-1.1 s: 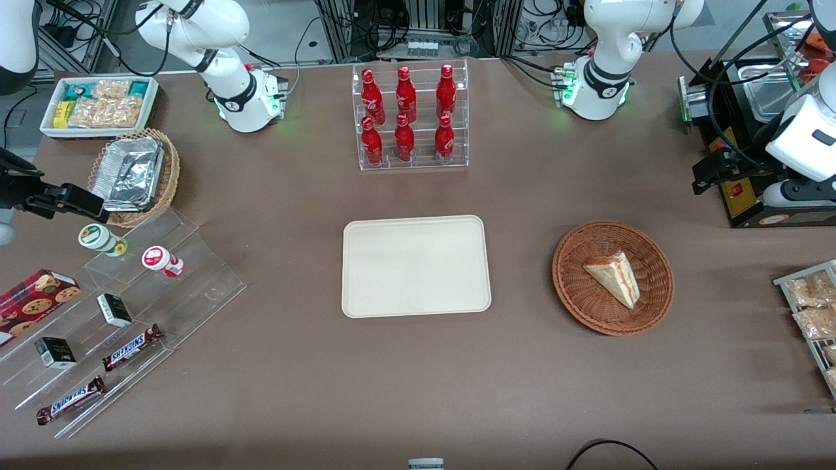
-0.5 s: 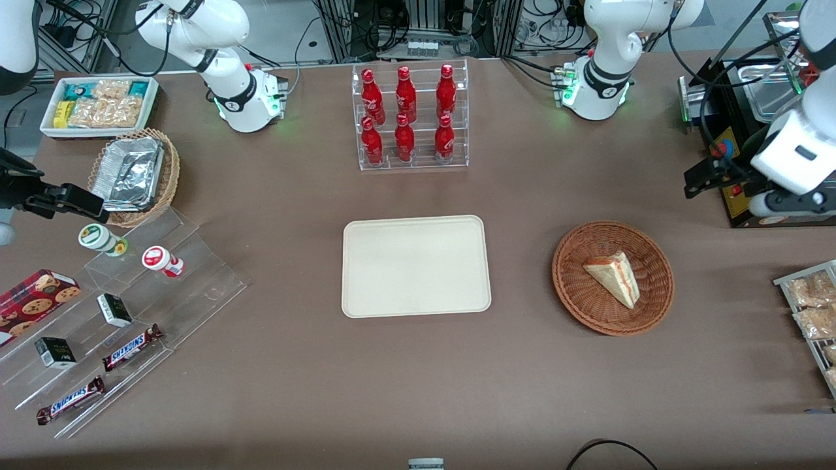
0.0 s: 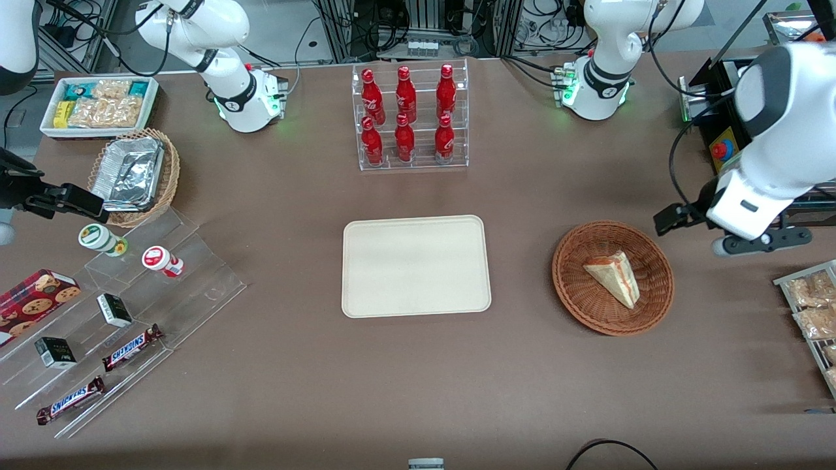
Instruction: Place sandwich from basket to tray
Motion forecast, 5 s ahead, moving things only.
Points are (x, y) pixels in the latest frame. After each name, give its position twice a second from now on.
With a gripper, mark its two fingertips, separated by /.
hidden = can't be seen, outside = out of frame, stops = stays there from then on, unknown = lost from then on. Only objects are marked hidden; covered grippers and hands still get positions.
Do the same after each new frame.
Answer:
triangular sandwich: (615, 277) (615, 277) (615, 277) (615, 277) (615, 277) (616, 277) (619, 278) (578, 279) (491, 280) (432, 268) (411, 263)
gripper: (660, 232)/(705, 225) (638, 256)/(674, 242) (622, 264)/(652, 246) (603, 271)/(631, 254) (600, 276)/(627, 259) (604, 275)/(618, 266) (618, 269)/(625, 265) (574, 261)/(581, 259) (485, 253)/(492, 252) (422, 248)/(428, 249) (408, 249)/(414, 249)

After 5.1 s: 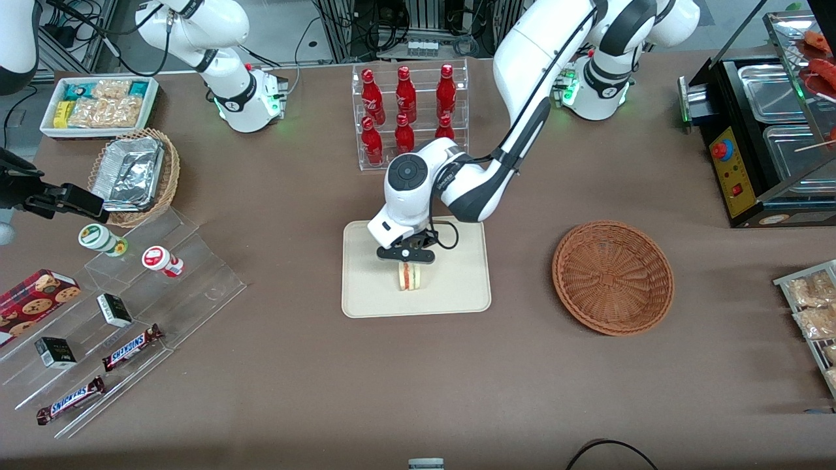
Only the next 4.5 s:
gripper: (408, 249)/(413, 249) (408, 249)/(414, 250) (399, 249)/(421, 250) (396, 247)/(433, 246) (461, 253)/(502, 247) (559, 237)/(604, 232) (629, 230)/(677, 226) (680, 215)/(731, 210) (708, 215)/(761, 211) (709, 218)/(764, 214)

